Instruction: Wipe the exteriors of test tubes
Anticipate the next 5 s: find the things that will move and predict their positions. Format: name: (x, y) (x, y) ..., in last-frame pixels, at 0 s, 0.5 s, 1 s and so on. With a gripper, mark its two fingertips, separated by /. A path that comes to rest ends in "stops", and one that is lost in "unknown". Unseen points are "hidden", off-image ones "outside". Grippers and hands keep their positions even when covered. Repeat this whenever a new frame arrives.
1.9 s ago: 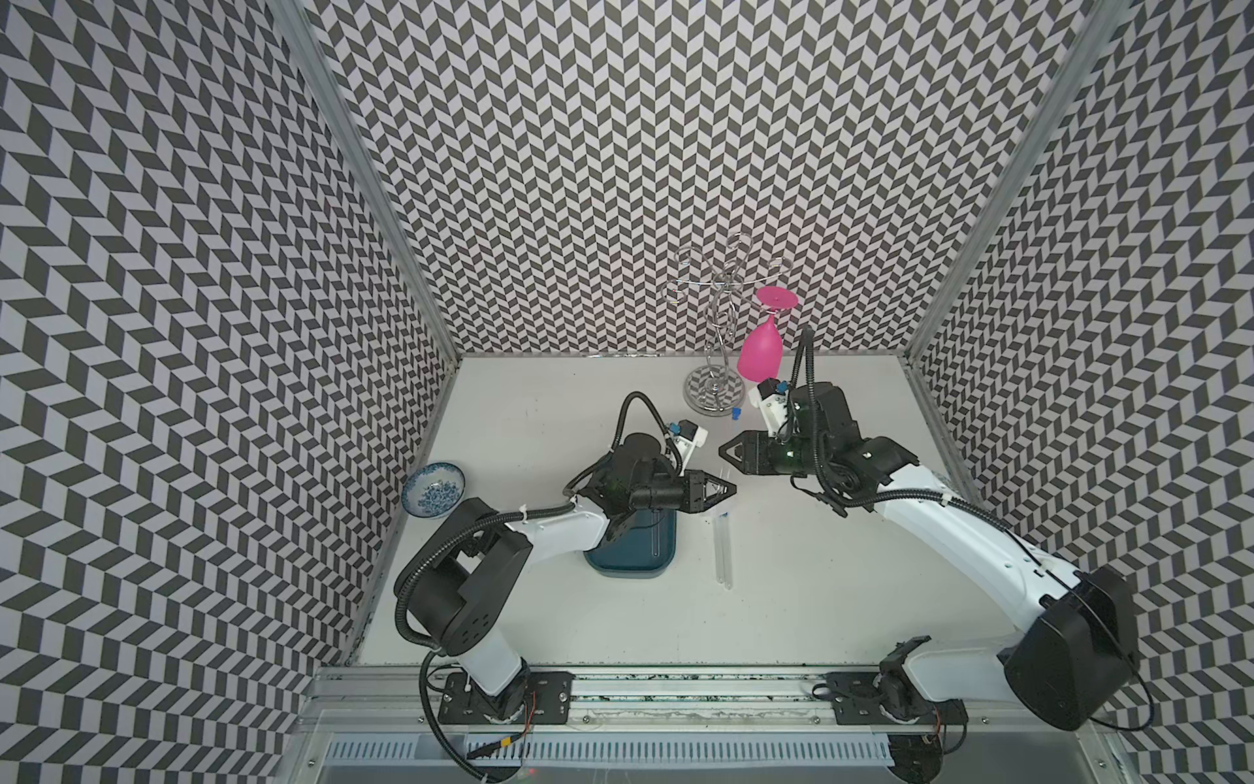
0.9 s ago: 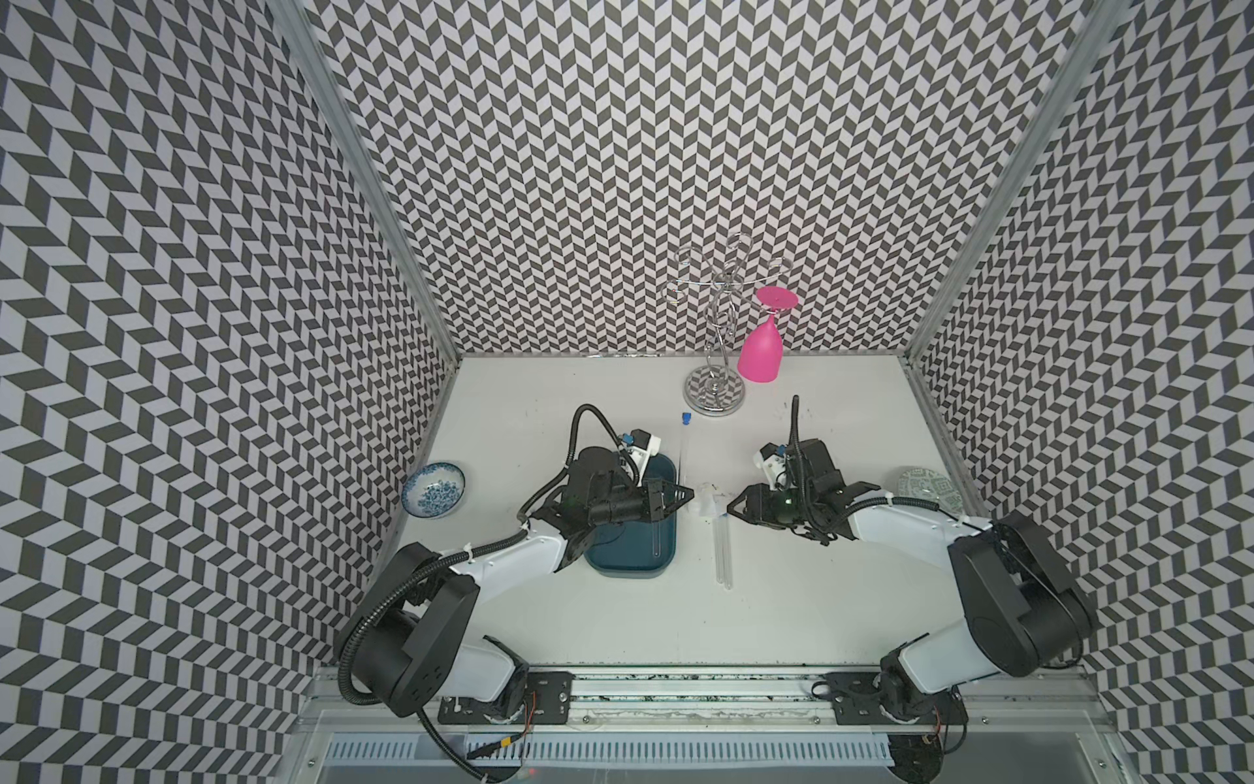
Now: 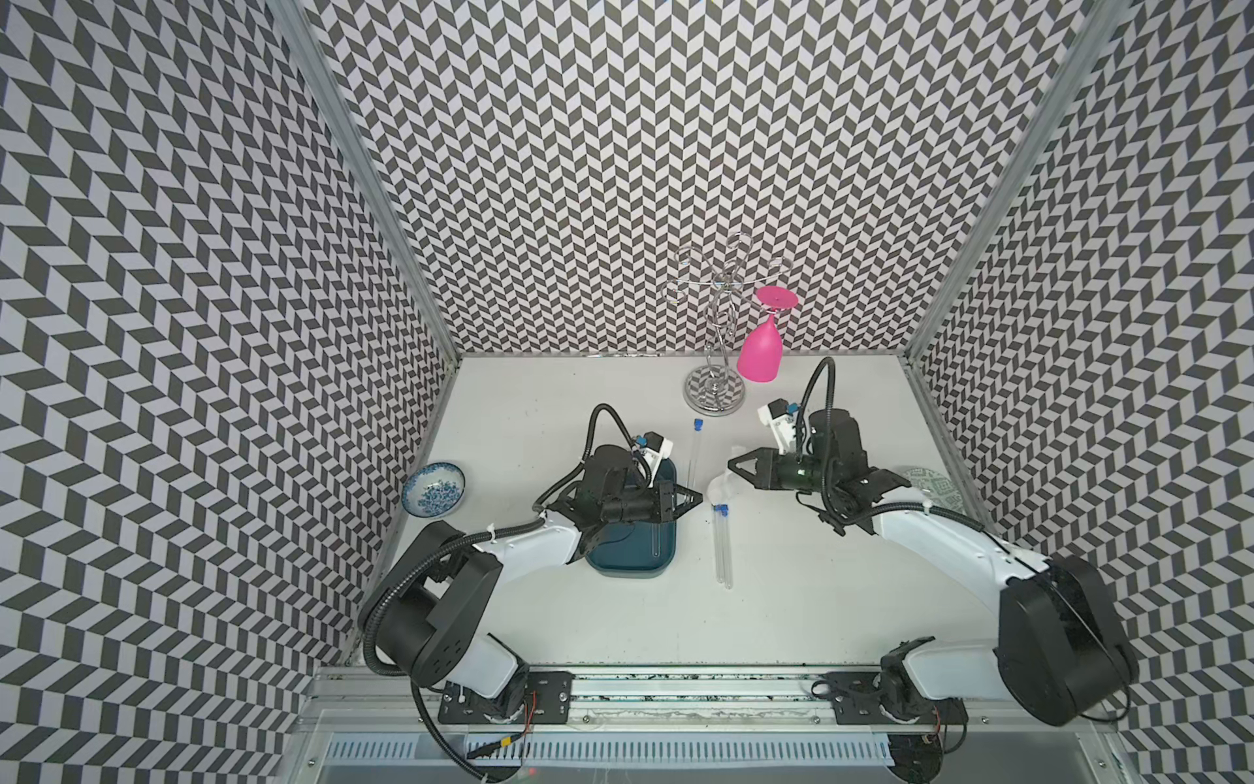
blue-capped test tube: (694, 465) (707, 469) (718, 472) (722, 472) (723, 472) (724, 471) (719, 473) (714, 473) stops
white wipe: (721, 486) (715, 473) (714, 468) (718, 471) (720, 466) (722, 466) (717, 475) (715, 466) (710, 444) (709, 433) (707, 461)
robot's left gripper: (699, 499)/(701, 499) (718, 507)/(720, 507) (723, 514)/(725, 514) (725, 513)/(727, 514) (724, 512)/(726, 513) (726, 510)/(729, 510) (723, 508)/(725, 508) (721, 508)/(723, 508) (716, 491)/(718, 491) (718, 495)/(720, 496) (717, 505)/(719, 505)
robot's right gripper: (728, 464)/(729, 464) (706, 452)/(706, 452) (697, 451)/(698, 452) (691, 443)/(693, 443) (686, 438)/(699, 438) (683, 419)/(697, 418) (717, 470)/(730, 470) (709, 479)/(717, 480) (702, 458)/(707, 459) (707, 435)/(712, 435) (703, 473)/(708, 473)

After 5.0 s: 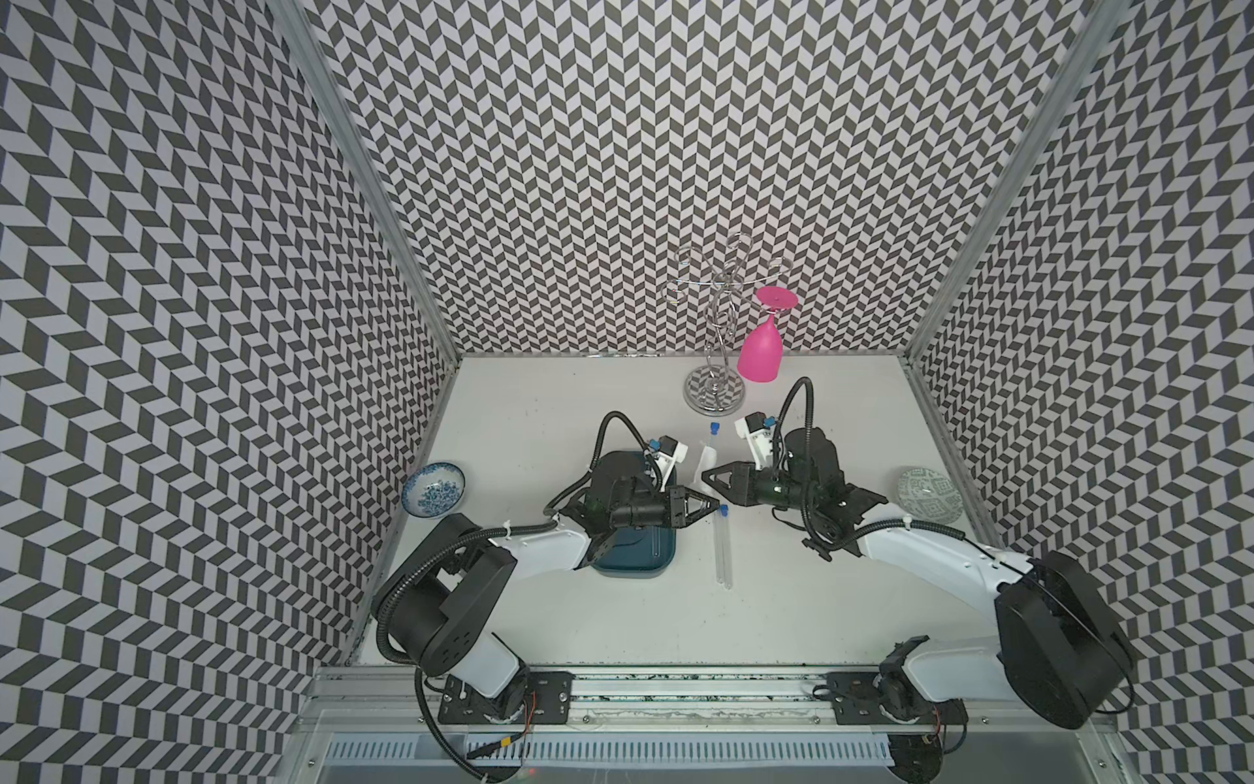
white wipe: (707, 463) (702, 423) (700, 457) (693, 417) (695, 422) (700, 435) (701, 439) stops
robot's right gripper: (702, 476)/(707, 476) (695, 431)/(700, 432) (692, 470)/(698, 470) (682, 438)/(688, 439) (685, 456)/(691, 456) (682, 475)/(692, 472) (694, 465)/(706, 461) (703, 455)/(713, 452) (695, 454)/(703, 449) (692, 470)/(703, 462) (696, 469)/(714, 457)

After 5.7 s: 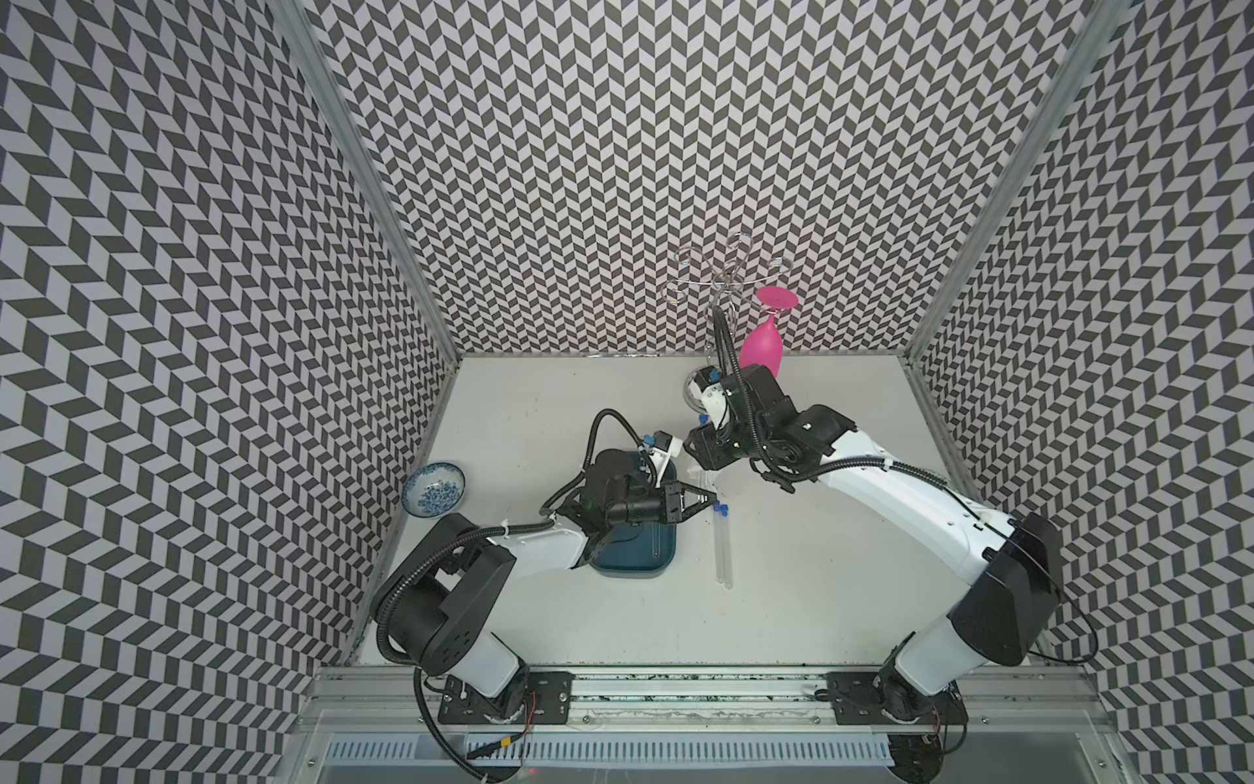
white wipe: (698, 455) (698, 468) (698, 476) (698, 474) (694, 472) (689, 456) (687, 448) (687, 455) (683, 431) (685, 450) (684, 472)
robot's right gripper: (684, 445)/(708, 434) (687, 443)/(714, 431) (698, 458)/(727, 450) (710, 443)/(727, 440) (703, 483)/(713, 483) (691, 464)/(700, 464) (686, 440)/(692, 440) (684, 482)/(689, 481) (675, 428)/(680, 427) (680, 472)/(685, 471) (682, 479)/(686, 478)

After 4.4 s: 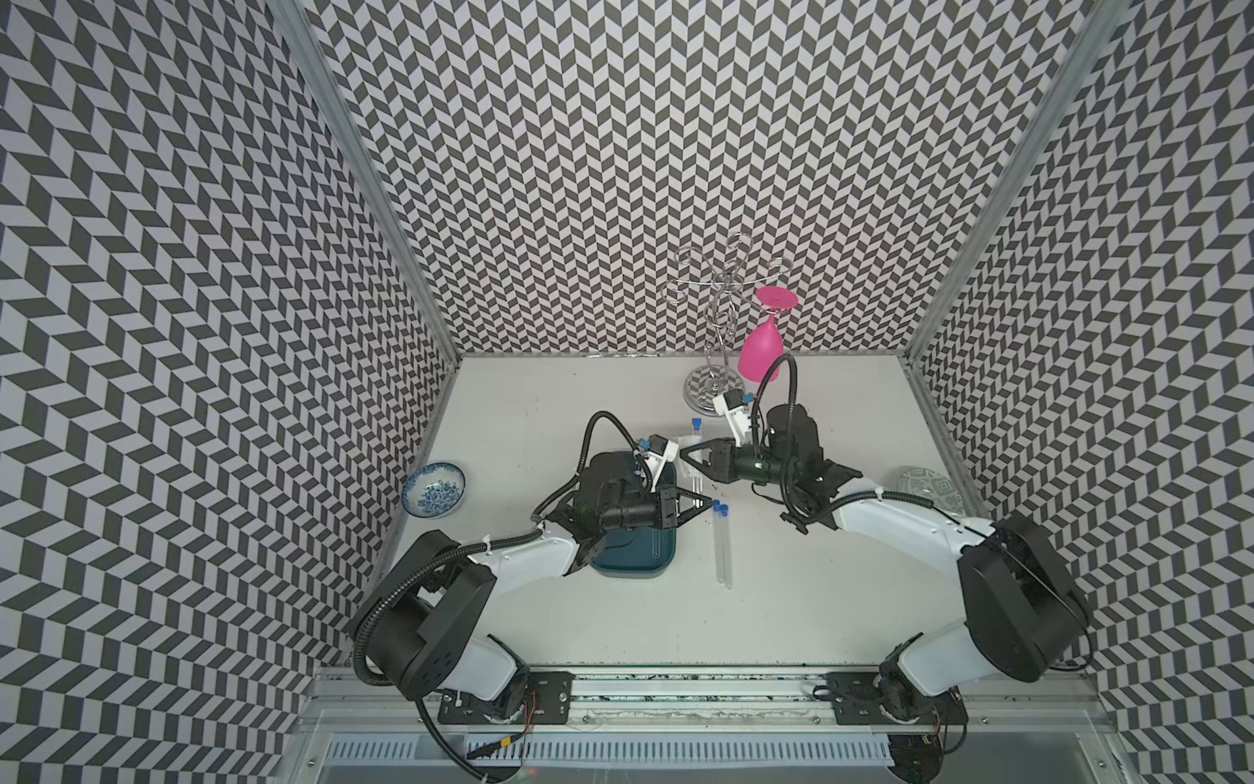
blue-capped test tube: (698, 466) (694, 466) (698, 474) (697, 480) (692, 486) (686, 485) (678, 489) (677, 484) (681, 485) stops
white wipe: (686, 445) (684, 470) (688, 483) (690, 498) (686, 502) (677, 495) (675, 505) (671, 499) (674, 494) (673, 507) (680, 491)
robot's left gripper: (707, 501)/(709, 501) (705, 502)/(709, 502) (679, 491)/(690, 493) (687, 455)/(700, 456) (696, 451)/(700, 452) (694, 448)/(697, 448) (686, 453)/(689, 453) (686, 447)/(688, 447) (687, 452)/(689, 451) stops
robot's right gripper: (679, 454)/(684, 453) (682, 478)/(685, 477) (685, 482)/(689, 482) (682, 497)/(686, 496) (678, 502)/(682, 500) (666, 478)/(671, 476) (678, 522)/(682, 520) (669, 483)/(673, 481) (676, 500)/(679, 499) (674, 497)/(677, 496) (684, 481)/(686, 480)

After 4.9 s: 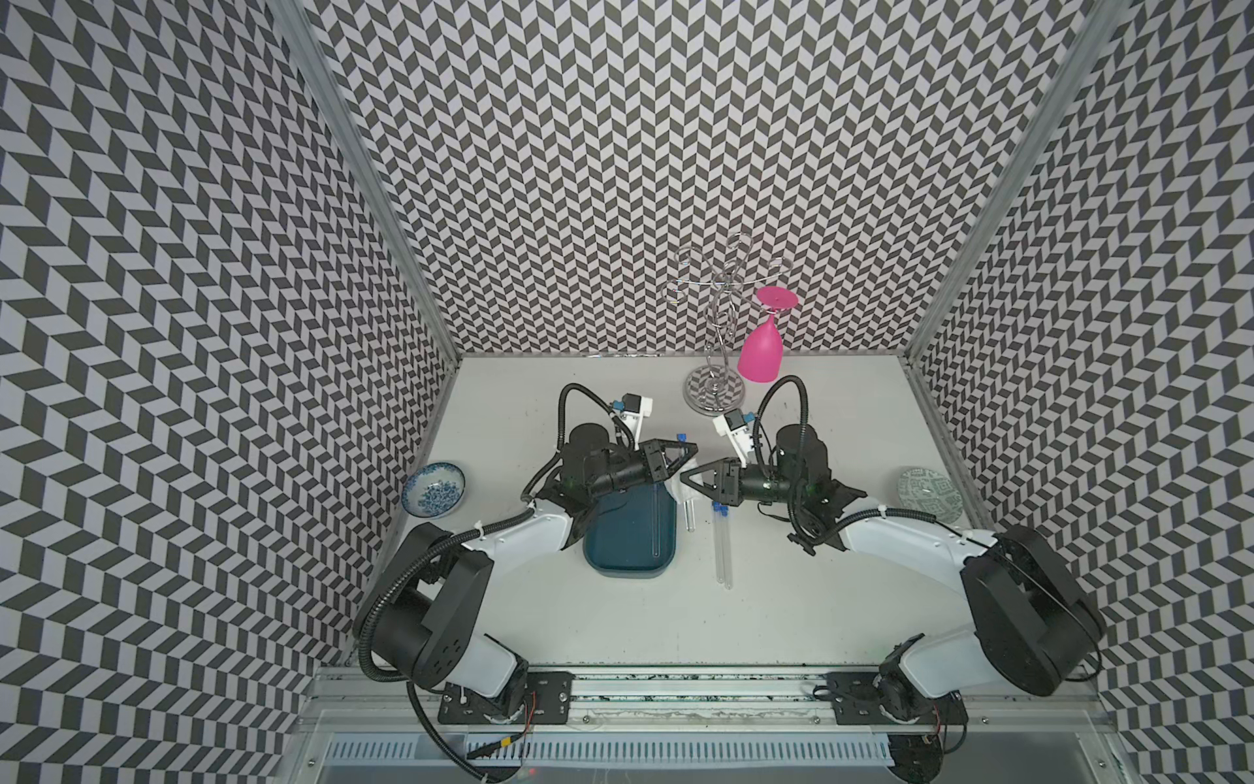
blue-capped test tube: (688, 484) (690, 490) (688, 489) (691, 487) (694, 490) (686, 493) (664, 495) (650, 500) (657, 516) stops
white wipe: (680, 488) (684, 514) (683, 508) (683, 519) (686, 505) (700, 498) (727, 507) (749, 514) (758, 515) stops
robot's left gripper: (695, 449)/(697, 448) (699, 457)/(702, 456) (697, 447)/(699, 447) (699, 454)/(702, 453) (698, 446)/(701, 446) (690, 461)/(692, 460) (656, 434)/(659, 433) (648, 473)/(652, 472) (650, 488)/(658, 487) (653, 470)/(664, 469) (644, 462)/(656, 463)
robot's right gripper: (682, 476)/(685, 475) (686, 511)/(688, 510) (679, 470)/(682, 468) (684, 527)/(687, 525) (677, 467)/(680, 466) (683, 529)/(686, 527) (702, 556)/(705, 554) (747, 509)/(752, 508) (754, 511)/(760, 512) (752, 506)/(768, 510) (758, 470)/(779, 472)

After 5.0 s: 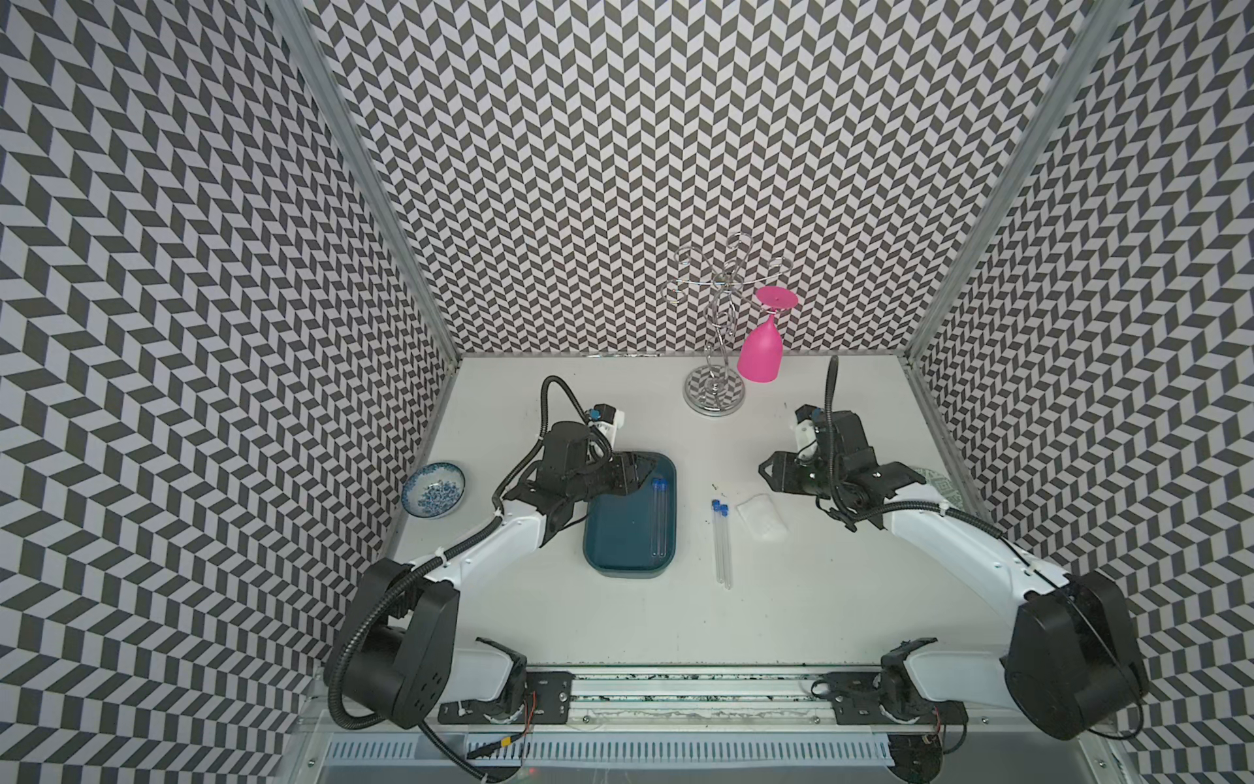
blue-capped test tube: (727, 547) (727, 547) (728, 546) (731, 543) (727, 521) (720, 473) (717, 455) (719, 463) (717, 463) (715, 463) (700, 456)
robot's left gripper: (644, 462)/(656, 463) (632, 493)/(644, 494) (631, 506)/(643, 506) (638, 510)/(650, 511) (649, 516)/(661, 517) (704, 512)/(714, 518) (720, 501)/(727, 502) (725, 494)/(728, 494) (733, 493)/(734, 493) (729, 495)/(730, 495) (707, 493)/(708, 494)
robot's right gripper: (758, 470)/(779, 472) (722, 517)/(734, 517) (721, 525)/(731, 524) (717, 516)/(723, 516) (718, 495)/(723, 495) (717, 440)/(721, 442) (718, 424)/(720, 426) (721, 435)/(724, 437) (724, 429)/(727, 431) (730, 430)/(744, 436) (755, 465)/(771, 467)

